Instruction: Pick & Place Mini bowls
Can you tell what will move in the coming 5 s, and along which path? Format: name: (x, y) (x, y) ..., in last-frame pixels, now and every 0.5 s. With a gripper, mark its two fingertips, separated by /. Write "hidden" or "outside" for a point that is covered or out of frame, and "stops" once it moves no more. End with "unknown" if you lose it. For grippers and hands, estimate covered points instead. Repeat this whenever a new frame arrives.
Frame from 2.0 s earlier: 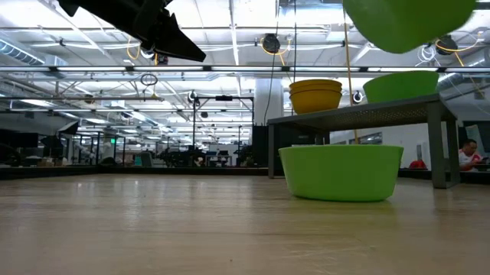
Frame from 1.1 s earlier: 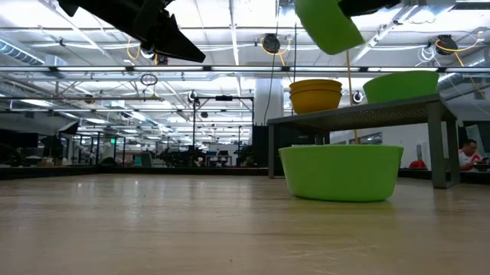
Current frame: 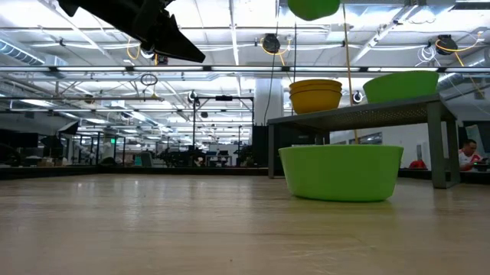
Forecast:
green bowl: (313, 0) hidden hidden (355, 0) (347, 23) (360, 43) (389, 51) (403, 60) (401, 67) (400, 71) (399, 79)
robot's right gripper: outside outside outside outside (351, 16)/(351, 16) (362, 51)/(362, 51) (396, 54)/(396, 54) (408, 65)/(408, 65) (403, 72)/(403, 72) (398, 76)/(398, 76) (398, 76)/(399, 77)

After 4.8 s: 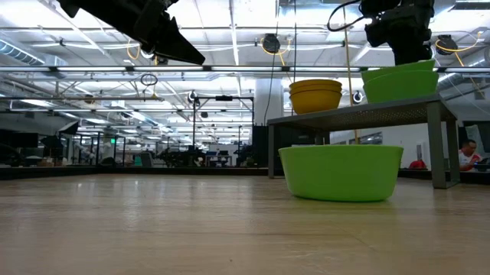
robot's right gripper: (398, 76)/(399, 77) (395, 75)/(398, 78) (373, 72)/(376, 76) (371, 55)/(371, 57) (387, 77)/(387, 77) (386, 90)/(386, 90) (381, 88)/(381, 88) (318, 33)/(318, 33) outside (313, 85)/(307, 91) (319, 127)/(314, 130)

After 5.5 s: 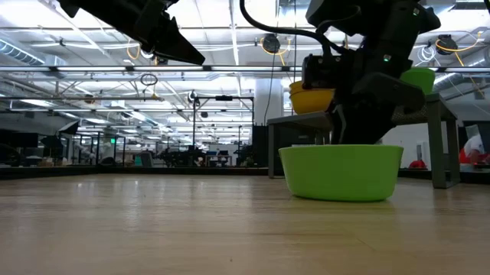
green bowl: (341, 173) (342, 172) (345, 172) (353, 173) stops
robot's right gripper: (332, 152)/(328, 152) (337, 153)/(335, 154) (338, 153)/(336, 154) (330, 150)/(330, 150) (330, 150)/(330, 150) (328, 149)/(327, 149) (325, 148)/(325, 148) (319, 144)/(318, 144) stops

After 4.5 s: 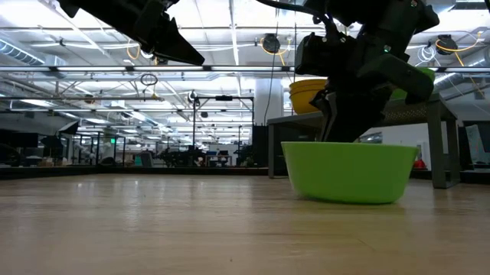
green bowl: (349, 172) (349, 172) (349, 172) (348, 171) (347, 171) (342, 144) (338, 76) (338, 43) (345, 27) (348, 20) (350, 23)
robot's right gripper: (318, 144)/(318, 144) (318, 144)/(318, 144) (318, 144)/(318, 144) (313, 142)/(313, 142) (313, 141)/(313, 141) (309, 117)/(309, 117) (307, 58)/(306, 58) (312, 35)/(312, 35) (319, 30)/(319, 30) (333, 13)/(333, 13) (342, 17)/(342, 17)

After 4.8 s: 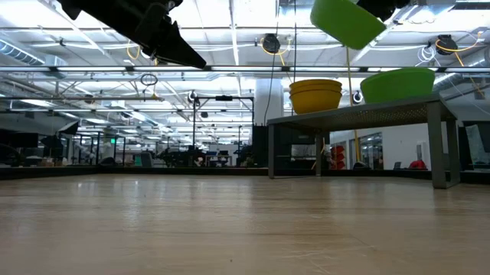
green bowl: (348, 21) (353, 25) (358, 28) (366, 32) (385, 39) (392, 56) (394, 68) (395, 79) stops
robot's right gripper: (343, 21)/(343, 21) (349, 15)/(349, 16) (358, 18)/(358, 18) (369, 40)/(369, 40) (385, 46)/(385, 46) (393, 60)/(393, 60) (396, 71)/(396, 71) (397, 85)/(397, 85) (396, 90)/(396, 90) (394, 86)/(397, 88) (388, 78)/(393, 84)

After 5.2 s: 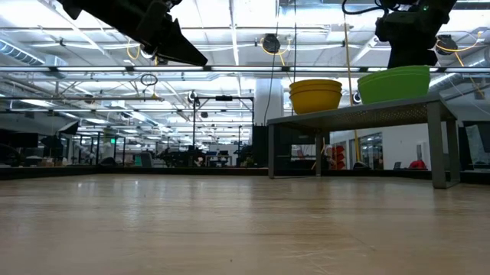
robot's left gripper: (206, 63)/(206, 62) (206, 63)/(206, 62) (206, 63)/(206, 62) (206, 62)/(207, 61) (202, 67)/(203, 64) (185, 32)/(185, 25) (149, 43)/(145, 36) (135, 68)/(130, 62) (134, 75)/(129, 70) (132, 88)/(126, 81) (132, 88)/(126, 81)
robot's right gripper: (387, 76)/(392, 82) (383, 66)/(389, 72) (375, 9)/(375, 23) outside outside outside (448, 5)/(435, 11) (446, 30)/(433, 35) (434, 50)/(422, 55) stops

